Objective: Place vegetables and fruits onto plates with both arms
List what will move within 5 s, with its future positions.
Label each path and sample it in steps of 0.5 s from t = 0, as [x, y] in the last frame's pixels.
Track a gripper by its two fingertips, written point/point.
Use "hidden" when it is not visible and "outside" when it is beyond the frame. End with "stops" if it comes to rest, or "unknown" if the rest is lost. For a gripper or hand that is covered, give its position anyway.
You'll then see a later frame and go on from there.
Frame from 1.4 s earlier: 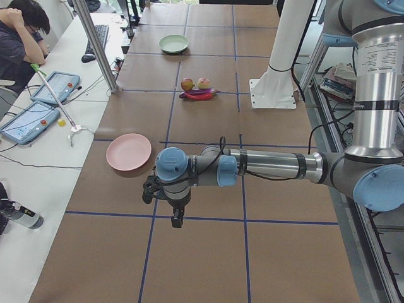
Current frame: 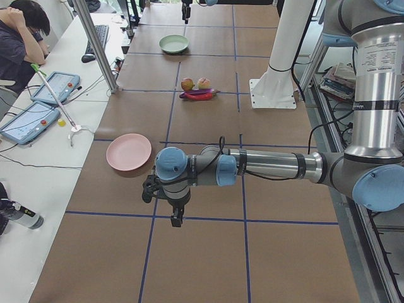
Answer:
red-yellow pomegranate: [187, 84] [187, 84] [187, 84] [187, 83] [185, 82] [184, 81] [181, 66] [178, 49] [177, 40] stops
robot's right gripper: [187, 26]/[184, 22] [188, 54]/[186, 49] [184, 74]/[184, 66] [182, 84]/[183, 75] [187, 90]/[187, 80] [185, 87]/[185, 79] [174, 63]/[173, 56] [176, 43]/[173, 38] [179, 43]/[176, 37] [176, 40]/[173, 34] [183, 57]/[183, 51]

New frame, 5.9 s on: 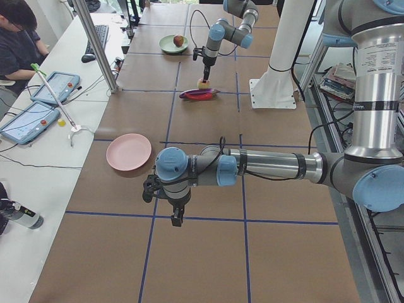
yellow-pink peach: [203, 83] [203, 84] [203, 84] [197, 78] [183, 64] [171, 48] [166, 43] stops
robot's left gripper: [180, 221]/[184, 197] [180, 221]/[184, 197] [180, 221]/[184, 197] [180, 221]/[184, 197] [180, 221]/[184, 197] [180, 220]/[184, 197] [180, 220]/[184, 197] [178, 217]/[183, 194] [163, 204]/[172, 183] [157, 165]/[165, 148] [172, 129]/[178, 116]
robot's right gripper: [204, 83]/[205, 74] [204, 86]/[205, 77] [203, 89]/[204, 80] [200, 85]/[201, 79] [181, 64]/[181, 58] [170, 46]/[168, 40] [169, 44]/[167, 38] [166, 31]/[164, 25] [172, 9]/[171, 3] [191, 5]/outside [192, 5]/outside

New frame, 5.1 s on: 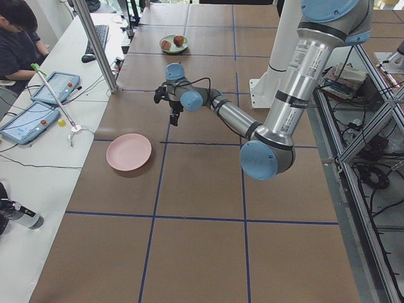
purple eggplant: [198, 93] [198, 93] [198, 93] [193, 93] [180, 92] [166, 97] [143, 124] [127, 146] stops
robot's left gripper: [176, 125]/[181, 112] [195, 101]/[196, 91] [200, 94]/[199, 85] [200, 96]/[199, 90] [192, 88]/[192, 85] [163, 99]/[163, 96] [131, 136]/[132, 133] [126, 147]/[129, 140] [136, 134]/[140, 122] [175, 114]/[175, 103] [195, 105]/[194, 95]

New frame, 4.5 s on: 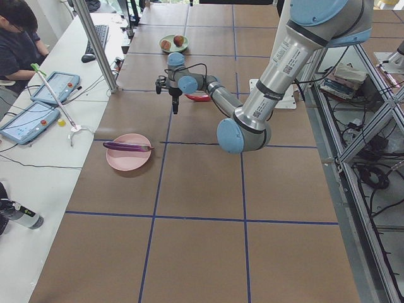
red chili pepper: [199, 98] [199, 98] [198, 98] [196, 98] [183, 99] [163, 119] [140, 145] [123, 164] [121, 161] stops
robot's left gripper: [176, 114]/[176, 103] [195, 105]/[194, 95] [205, 103]/[204, 94] [209, 102]/[209, 96] [198, 101]/[197, 98] [161, 120]/[160, 117] [138, 148]/[139, 145] [133, 158]/[138, 148] [123, 161]/[131, 145] [127, 171]/[138, 152] [160, 204]/[167, 182]

